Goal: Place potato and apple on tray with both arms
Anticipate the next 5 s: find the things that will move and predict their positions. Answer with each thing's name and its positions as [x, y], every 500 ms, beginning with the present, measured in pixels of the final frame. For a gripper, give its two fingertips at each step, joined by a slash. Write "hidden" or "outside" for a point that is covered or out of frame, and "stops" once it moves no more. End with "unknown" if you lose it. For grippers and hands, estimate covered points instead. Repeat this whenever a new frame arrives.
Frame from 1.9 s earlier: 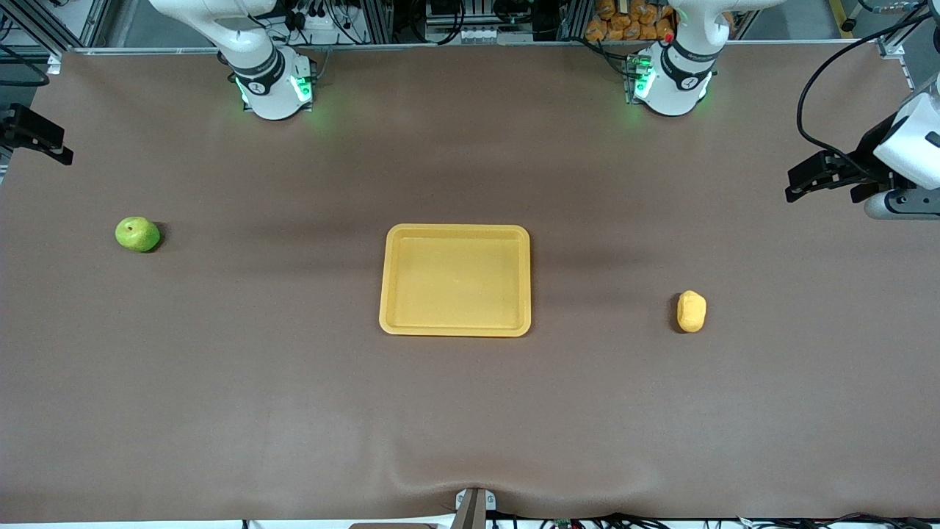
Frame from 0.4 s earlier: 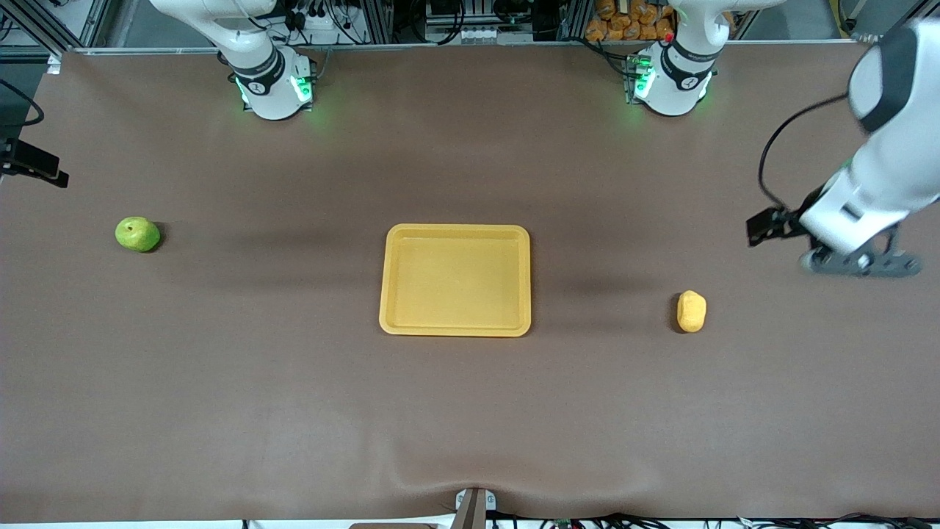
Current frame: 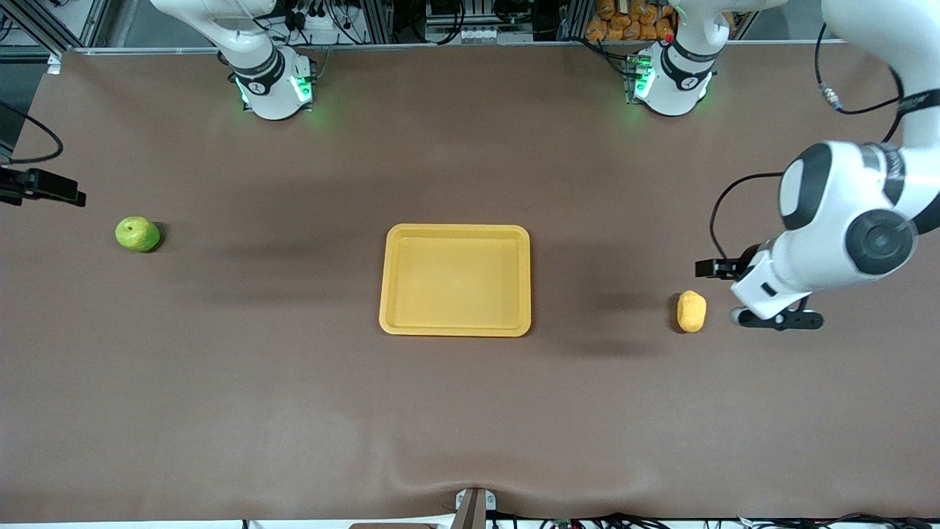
yellow potato: [692, 312] [692, 312] [692, 312] [691, 312] [688, 313] [698, 316] [708, 312] [704, 308] [668, 299] [601, 279] [533, 257]
robot's left gripper: [705, 276]/[753, 277] [684, 294]/[729, 294] [681, 305]/[723, 305] [671, 312]/[710, 313] [673, 314]/[700, 316] [685, 319]/[709, 321] [694, 316]/[722, 318] [696, 314]/[725, 313] [660, 309]/[687, 304] [588, 294]/[614, 286] [515, 262]/[539, 259]
robot's right gripper: [27, 201]/[84, 202] [46, 220]/[98, 223] [39, 220]/[87, 226] [46, 225]/[89, 233] [69, 224]/[109, 233] [81, 227]/[117, 236] [95, 230]/[130, 240] [107, 229]/[141, 238] [117, 231]/[150, 240] [128, 229]/[155, 237] [126, 220]/[153, 227]

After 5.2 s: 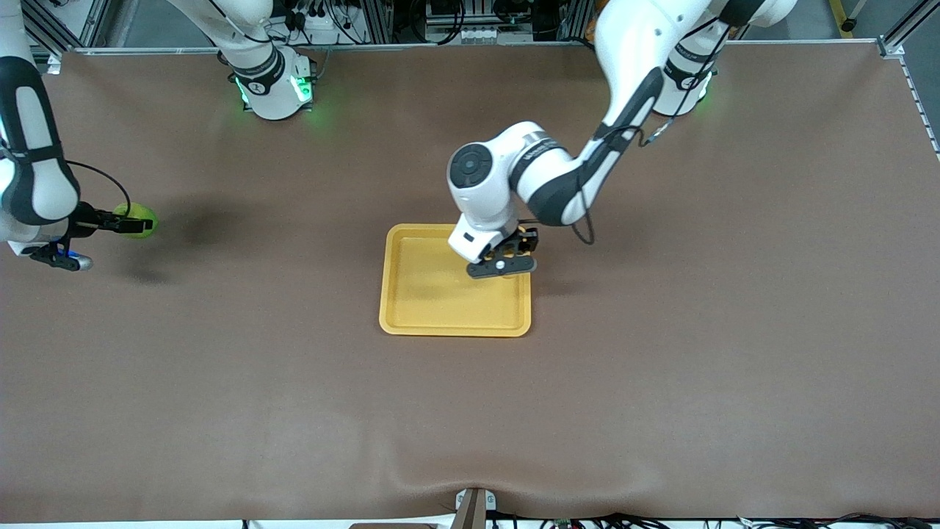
yellow potato: [505, 248] [501, 247] [507, 259] [510, 268] stops
green apple: [135, 220] [146, 222] [179, 227] [212, 231] [245, 235] [280, 243] [325, 254] [367, 268] [394, 277] [403, 279] [407, 279]
robot's left gripper: [498, 261]/[522, 257] [491, 265]/[513, 262] [496, 268]/[518, 265] [503, 274]/[524, 270] [499, 277]/[530, 271] [502, 290]/[542, 280] [563, 296]/[611, 287] [646, 288]/[699, 287] [738, 255]/[794, 259] [729, 206]/[783, 211] [767, 205]/[828, 210]
robot's right gripper: [125, 217]/[151, 223] [137, 215]/[164, 227] [168, 217]/[197, 234] [207, 219]/[234, 241] [232, 222]/[257, 247] [269, 228]/[291, 256] [320, 239]/[337, 268] [360, 252]/[374, 283] [393, 263]/[406, 293] [400, 266]/[413, 295] [402, 266]/[415, 295]

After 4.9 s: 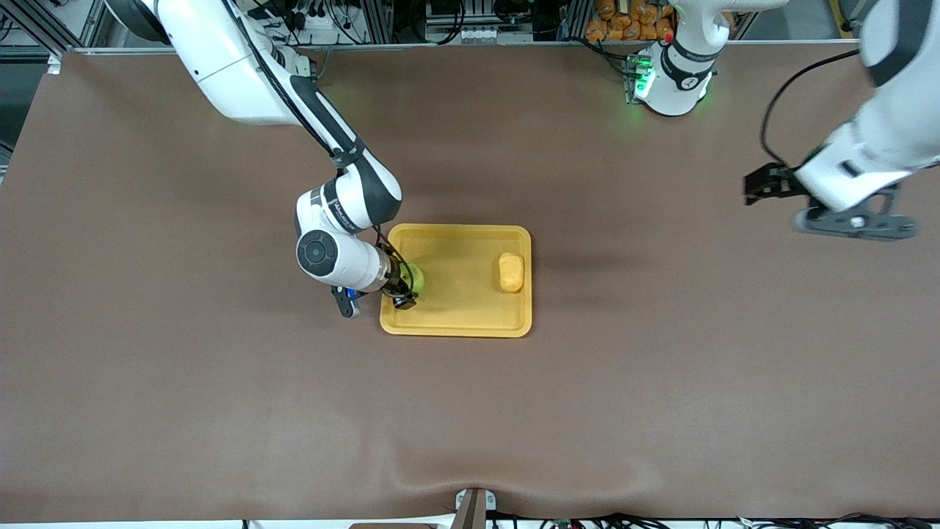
robot's left gripper: [751, 205]/[810, 210] [805, 183]/[869, 185] [814, 173]/[881, 176] [808, 174]/[875, 177] stops
robot's right gripper: [402, 266]/[415, 295] [400, 264]/[415, 298] [397, 260]/[413, 296] [367, 258]/[385, 298] [324, 241]/[344, 285] [274, 223]/[306, 262] [211, 233]/[246, 270] [178, 224]/[215, 258] [78, 216]/[138, 220] [1, 200]/[68, 190] outside/[36, 180]

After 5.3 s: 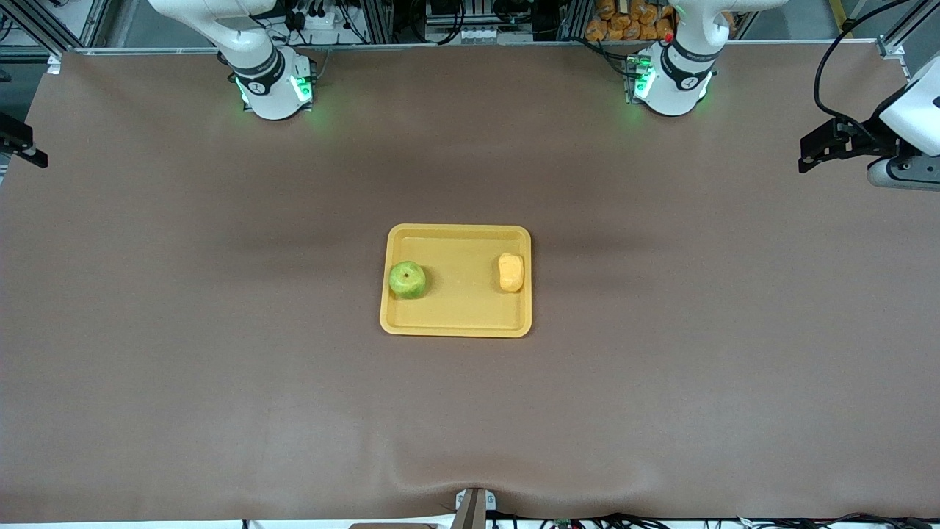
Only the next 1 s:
robot's right gripper: outside/[46, 163] [1, 180]/[65, 162] [14, 175]/[77, 164]

